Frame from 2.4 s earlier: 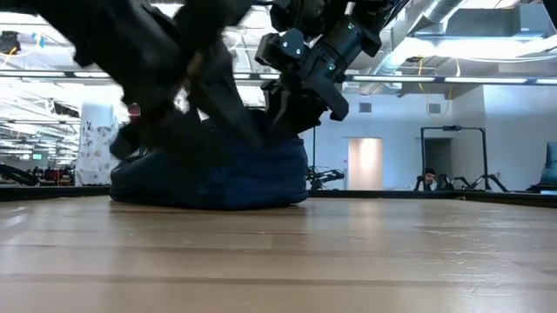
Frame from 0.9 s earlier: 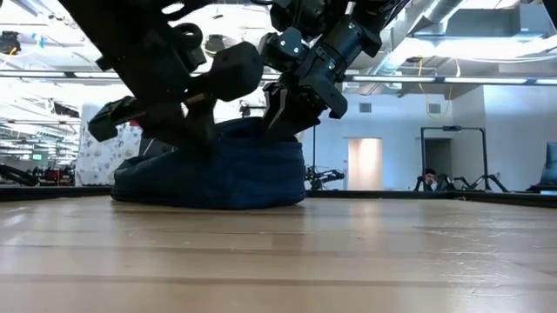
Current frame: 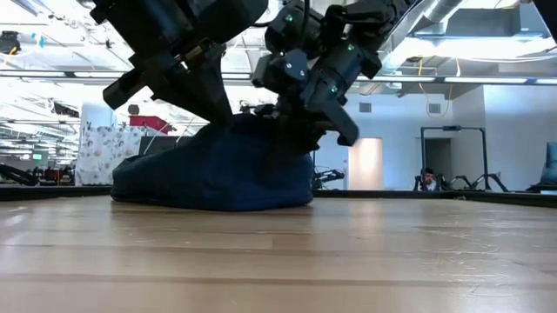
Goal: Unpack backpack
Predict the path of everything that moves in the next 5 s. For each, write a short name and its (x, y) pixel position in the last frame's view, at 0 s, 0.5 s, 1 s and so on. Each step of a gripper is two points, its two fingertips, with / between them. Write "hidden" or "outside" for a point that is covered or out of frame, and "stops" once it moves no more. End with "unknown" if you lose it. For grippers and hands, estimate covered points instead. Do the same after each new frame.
navy blue backpack: (219, 165) (241, 157) (251, 149) (248, 147) (244, 150) (244, 154) (244, 154) (244, 154) (244, 150) (242, 151) (238, 155)
left gripper: (229, 127)/(233, 124) (171, 131)/(176, 127) (107, 132)/(112, 128) (91, 108)/(96, 104) (114, 68)/(119, 63) (192, 44)/(197, 40) (223, 100)/(231, 98) (193, 129)/(207, 128) (222, 82)/(232, 80) (266, 67)/(273, 46) (270, 106)/(280, 97)
right gripper: (271, 172)/(263, 160) (313, 160)/(302, 151) (361, 150)/(346, 143) (350, 120)/(336, 112) (322, 73)/(314, 66) (374, 57)/(370, 54) (384, 134)/(380, 130) (377, 159)/(372, 154) (380, 148)/(375, 143) (366, 154)/(361, 148) (360, 155)/(356, 149)

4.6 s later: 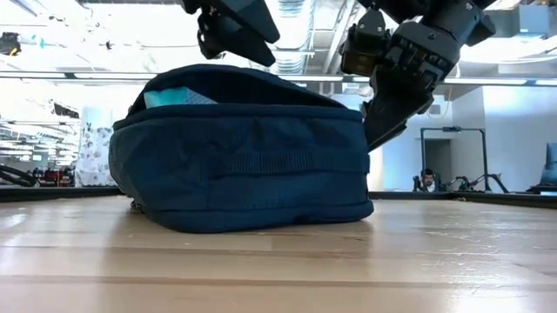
navy blue backpack: (241, 151) (238, 156) (238, 155) (228, 146) (219, 148) (211, 149) (202, 150) stops
left gripper: (272, 65)/(278, 39) (270, 116)/(280, 111) (263, 115)/(272, 111) (260, 83)/(269, 79) (272, 85)/(281, 81) (209, 69)/(217, 65) (159, 79)/(168, 75) (166, 99)/(176, 95) (231, 43)/(237, 39) (278, 55)/(284, 30) (272, 109)/(285, 104)
right gripper: (363, 155)/(359, 149) (359, 155)/(355, 149) (356, 150)/(352, 143) (351, 145)/(346, 139) (335, 141)/(331, 135) (345, 144)/(341, 139) (348, 157)/(343, 151) (358, 181)/(352, 175) (391, 150)/(386, 145) (377, 122)/(370, 116) (372, 123)/(365, 119)

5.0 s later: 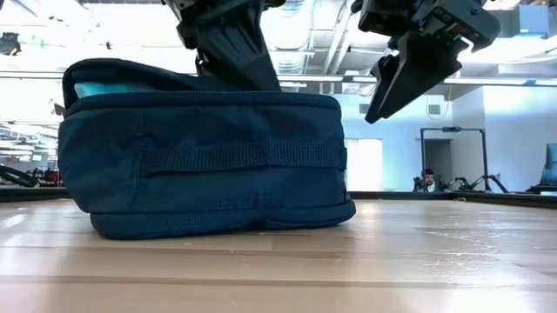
navy blue backpack: (204, 151) (204, 153) (208, 153) (214, 151) (219, 148) (231, 147) (233, 146) (230, 148) (234, 151) (243, 153) (252, 154)
left gripper: (272, 109)/(285, 104) (251, 116)/(263, 112) (255, 114)/(267, 110) (268, 105)/(278, 101) (272, 78)/(281, 72) (279, 54)/(287, 46) (281, 57)/(290, 39) (274, 87)/(287, 70) (270, 106)/(287, 96) (275, 97)/(289, 87) (281, 88)/(292, 78)
right gripper: (372, 123)/(365, 119) (355, 132)/(350, 127) (345, 133)/(340, 127) (342, 129)/(337, 123) (340, 129)/(334, 123) (335, 126)/(329, 119) (335, 122)/(329, 116) stops

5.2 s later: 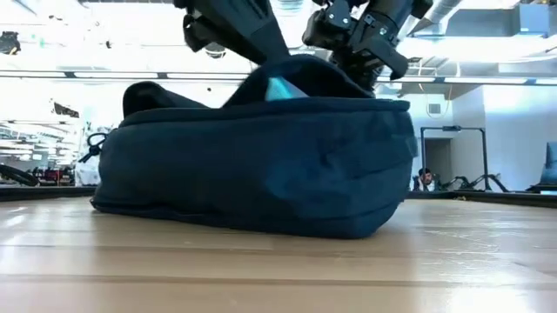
left gripper: (283, 84)/(293, 74) (269, 56)/(279, 46) (256, 28)/(265, 19) (253, 26)/(261, 16) (255, 27)/(264, 17) (257, 24)/(266, 14) stops
right gripper: (337, 119)/(331, 113) (337, 117)/(331, 111) (337, 115)/(331, 109) (334, 116)/(327, 109) (331, 115)/(320, 107) (328, 113)/(316, 104) stops

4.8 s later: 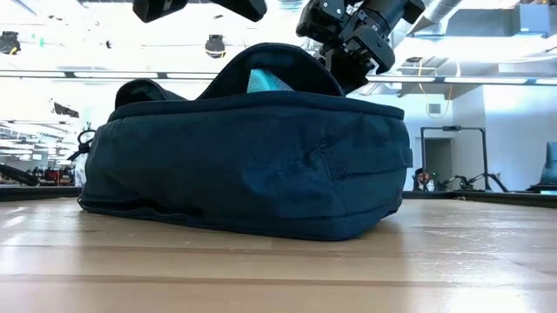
left gripper: (257, 22)/(266, 11) (257, 22)/(266, 11) (261, 24)/(269, 14) (267, 18)/(276, 9) (276, 20)/(285, 10) (279, 21)/(289, 10) (279, 21)/(289, 10) (280, 21)/(289, 11) (278, 27)/(289, 14) (277, 31)/(291, 16) (281, 31)/(294, 16)
right gripper: (326, 110)/(314, 102) (324, 110)/(312, 101) (324, 110)/(312, 101) (323, 111)/(312, 103) (324, 111)/(313, 103) (325, 112)/(314, 103) (327, 113)/(315, 104) (324, 109)/(313, 101) (321, 106)/(310, 98) stops

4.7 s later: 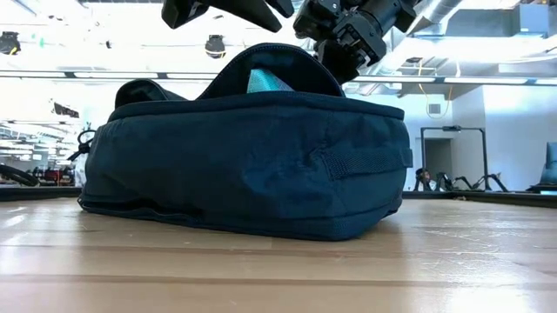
navy blue backpack: (246, 151) (246, 151) (246, 151) (244, 151) (233, 149) (223, 148) (218, 148) (218, 145) stops
left gripper: (278, 31)/(292, 16) (282, 31)/(295, 16) (294, 28)/(307, 14) (321, 27)/(333, 13) (281, 60)/(294, 50) (241, 93)/(256, 87) (252, 112)/(268, 107) (317, 92)/(330, 84) (326, 88)/(344, 82) (315, 99)/(331, 92) (322, 110)/(336, 103)
right gripper: (316, 101)/(305, 92) (321, 104)/(311, 95) (337, 105)/(324, 91) (382, 103)/(358, 72) (374, 120)/(353, 98) (367, 137)/(349, 124) (348, 145)/(336, 137) (348, 147)/(339, 139) (348, 148)/(339, 140) (346, 149)/(338, 141) (341, 149)/(332, 141)

